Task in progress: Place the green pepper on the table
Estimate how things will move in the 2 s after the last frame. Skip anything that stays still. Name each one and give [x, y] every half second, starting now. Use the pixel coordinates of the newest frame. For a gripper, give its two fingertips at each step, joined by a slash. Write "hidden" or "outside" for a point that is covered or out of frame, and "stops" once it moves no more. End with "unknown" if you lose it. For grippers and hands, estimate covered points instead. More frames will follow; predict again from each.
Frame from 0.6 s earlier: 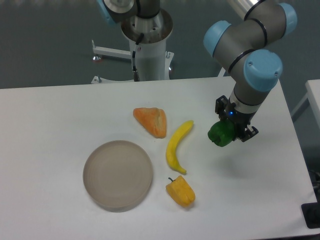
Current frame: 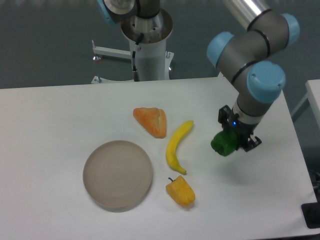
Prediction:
green pepper: [226, 143] [222, 175] [220, 177] stops
gripper: [231, 140]/[230, 139] [228, 174]/[227, 173] [226, 181]/[218, 172] [232, 172]/[211, 153] [239, 147]/[219, 126]

